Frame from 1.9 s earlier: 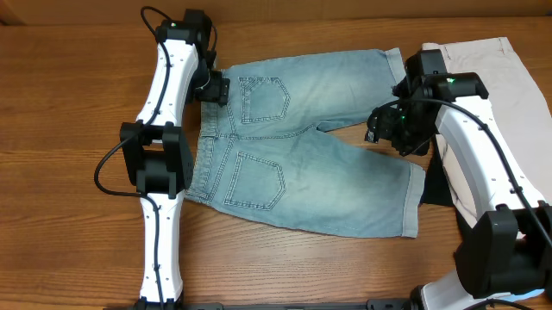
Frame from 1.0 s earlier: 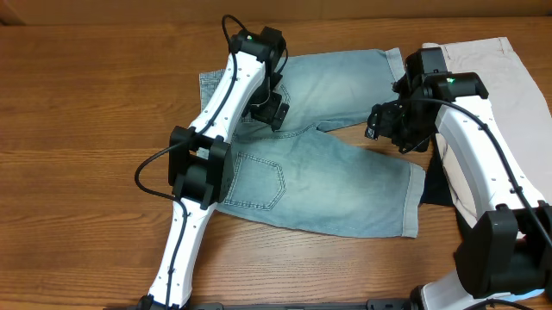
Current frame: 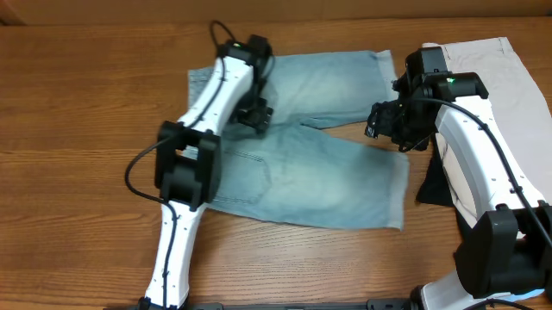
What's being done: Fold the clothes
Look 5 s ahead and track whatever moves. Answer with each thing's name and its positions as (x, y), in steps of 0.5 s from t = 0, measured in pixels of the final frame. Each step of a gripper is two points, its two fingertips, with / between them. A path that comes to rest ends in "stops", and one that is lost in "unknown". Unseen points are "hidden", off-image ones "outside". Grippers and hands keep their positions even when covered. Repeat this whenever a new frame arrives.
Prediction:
light blue denim shorts: (289, 141) (241, 131) (241, 131) (241, 131) (241, 131) (241, 131) (250, 136) (257, 139) (260, 141) stops
robot's left gripper: (218, 116)/(252, 128) (173, 106)/(210, 117) (157, 30)/(207, 37) (137, 8)/(196, 14) (152, 24)/(205, 30) (152, 24)/(205, 30) (150, 35)/(203, 42) (122, 28)/(183, 34) (99, 64)/(165, 58) (110, 142)/(154, 121) (132, 179)/(160, 153)
robot's right gripper: (366, 133)/(395, 141) (357, 108)/(383, 114) (348, 77)/(354, 78) (325, 108)/(328, 109) (324, 109)/(326, 109) (325, 98)/(327, 99) (333, 115)/(335, 115) (366, 99)/(386, 107) (392, 139)/(424, 150) (353, 188)/(396, 211) (348, 208)/(389, 229)

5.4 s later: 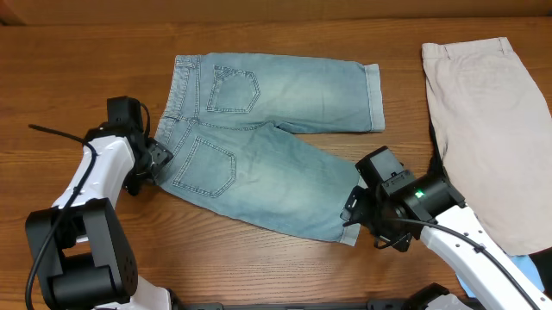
light blue denim shorts: (262, 142) (262, 142) (262, 142) (262, 142) (262, 142) (262, 142) (262, 137) (262, 125) (261, 123) (256, 129) (249, 130)
robot's left gripper: (139, 184)/(160, 162) (142, 175)/(155, 161) (148, 175)/(156, 166) (151, 169)/(152, 169) (151, 169)/(152, 169) (152, 170)/(152, 169) (152, 174)/(153, 173) (127, 126)/(127, 125) (113, 139)/(114, 138) (120, 145)/(121, 144) (133, 141)/(134, 140)
robot's right gripper: (348, 216)/(384, 236) (346, 222)/(379, 240) (346, 222)/(379, 240) (338, 231)/(368, 248) (335, 239)/(358, 253) (338, 244)/(349, 251) (352, 232)/(353, 233) (384, 156)/(385, 156) (399, 155)/(400, 155) (376, 122)/(377, 122) (355, 96)/(356, 96)

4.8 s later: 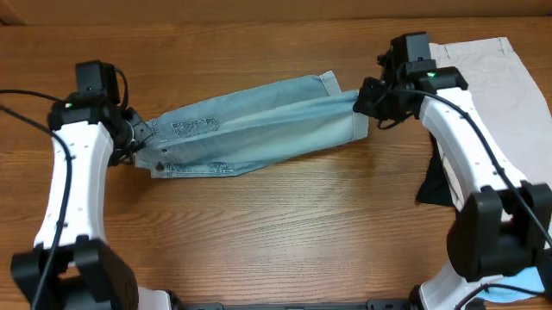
light blue denim shorts: (250, 130) (247, 129) (245, 127) (243, 126) (242, 126) (242, 126) (242, 127) (242, 127) (239, 131) (236, 134) (236, 135)
robot's left gripper: (131, 145)/(132, 145) (116, 142)/(144, 119) (103, 126)/(143, 101) (138, 146)/(166, 134) (178, 144)/(178, 144) (179, 167)/(179, 167) (179, 168)/(180, 168) (179, 167)/(180, 167) (178, 168)/(178, 168) (144, 140)/(149, 138) (142, 131)/(148, 129)
robot's right gripper: (360, 106)/(361, 106) (335, 72)/(362, 78) (332, 98)/(367, 107) (313, 113)/(336, 115) (312, 117)/(312, 117) (316, 134)/(316, 134) (305, 110)/(306, 110) (294, 106)/(294, 106) (285, 69)/(286, 69) (316, 98)/(335, 102) (306, 132)/(328, 135)

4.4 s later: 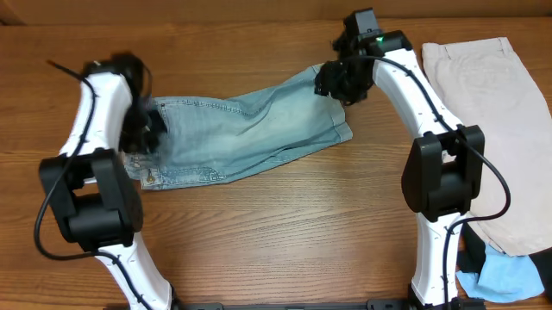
robot's left gripper: (150, 152)/(152, 151) (142, 131)/(148, 129) (142, 129)/(149, 126) (142, 128)/(149, 126) (141, 128)/(150, 125) (149, 143)/(153, 142) (119, 127)/(152, 116) (128, 120)/(159, 112) (149, 109)/(150, 108) (142, 111)/(142, 110) (145, 115)/(145, 115)
robot's right gripper: (316, 93)/(333, 97) (308, 127)/(330, 131) (308, 129)/(312, 130) (317, 135)/(317, 135) (313, 134)/(342, 139) (306, 126)/(340, 128) (304, 122)/(338, 123) (305, 123)/(338, 124) (306, 123)/(337, 124) (324, 88)/(354, 93) (325, 82)/(349, 85)

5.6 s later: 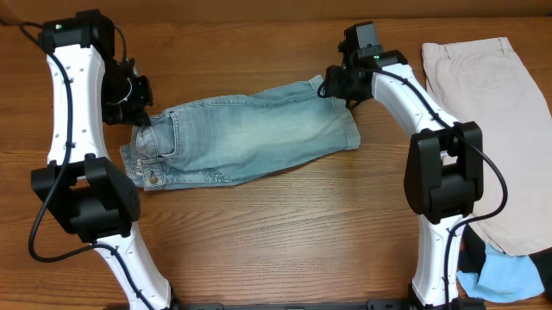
light blue denim shorts: (240, 136) (238, 135) (229, 136) (226, 136) (226, 138) (228, 142) (229, 145) (229, 150) (231, 162) (224, 164) (221, 163)
robot's left gripper: (148, 123)/(148, 123) (143, 120)/(143, 120) (139, 116)/(139, 116) (139, 114)/(140, 114) (129, 121)/(130, 121) (138, 162)/(138, 162) (127, 195)/(127, 195) (113, 197)/(113, 196) (128, 214)/(129, 214) (109, 205)/(113, 200) (102, 175)/(103, 174)
robot's right gripper: (325, 88)/(342, 90) (337, 93)/(337, 93) (328, 90)/(348, 92) (316, 98)/(331, 99) (321, 100)/(321, 100) (327, 108)/(327, 108) (316, 101)/(316, 101) (331, 106)/(332, 106) (326, 103)/(326, 103) (293, 99)/(293, 99) (289, 91)/(289, 91)

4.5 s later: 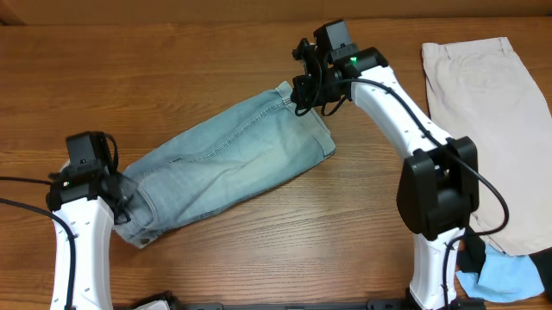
light blue denim shorts: (224, 164) (221, 163) (218, 162) (216, 162) (213, 163) (213, 163) (213, 161) (212, 154) (210, 149) (236, 143) (267, 138)
robot's left gripper: (109, 205)/(113, 200) (102, 175)/(103, 174) (95, 176)/(95, 175) (87, 171)/(88, 170) (68, 175)/(101, 140) (137, 193)/(158, 178) (155, 194)/(155, 194) (154, 174)/(154, 174) (117, 110)/(139, 97) (132, 115)/(166, 101) (133, 125)/(171, 112)
robot's right gripper: (293, 99)/(293, 99) (289, 91)/(289, 91) (285, 81)/(286, 81) (290, 77)/(291, 77) (278, 101)/(309, 97) (286, 114)/(292, 113) (278, 116)/(280, 116) (277, 114)/(279, 114) (287, 121)/(288, 121) (317, 125)/(321, 127) (358, 119)/(368, 126)

